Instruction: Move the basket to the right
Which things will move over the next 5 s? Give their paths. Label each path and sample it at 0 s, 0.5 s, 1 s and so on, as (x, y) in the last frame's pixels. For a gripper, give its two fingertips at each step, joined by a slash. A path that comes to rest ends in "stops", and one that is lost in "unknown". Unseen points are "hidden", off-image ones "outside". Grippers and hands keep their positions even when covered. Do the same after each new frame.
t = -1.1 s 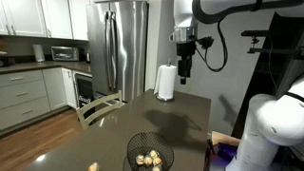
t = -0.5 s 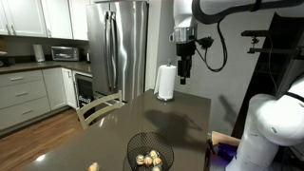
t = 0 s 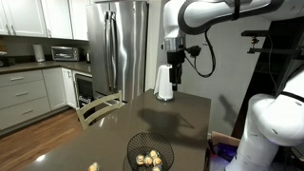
black wire basket: (150, 154) (150, 154) (150, 154) (150, 154) (150, 154) (151, 154) (147, 153) (139, 139) (136, 113) (136, 95) (142, 93)
gripper: (179, 84)/(175, 90) (169, 95)/(169, 101) (166, 107)/(171, 111) (158, 121)/(164, 126) (147, 135)/(150, 144) (143, 146)/(145, 152) (143, 147)/(143, 148) (138, 123)/(138, 124) (138, 95)/(138, 95) (144, 87)/(144, 87) (153, 87)/(153, 87)

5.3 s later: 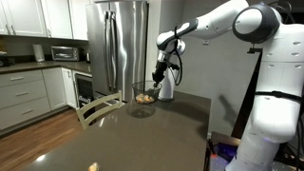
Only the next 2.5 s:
black wire basket: (146, 92) (145, 98) (144, 103) (145, 107) stops
gripper: (155, 87)/(155, 87) (154, 92)/(154, 92) (154, 99)/(154, 99) (155, 102)/(153, 102) (156, 99)/(150, 100) (157, 94)/(150, 95)

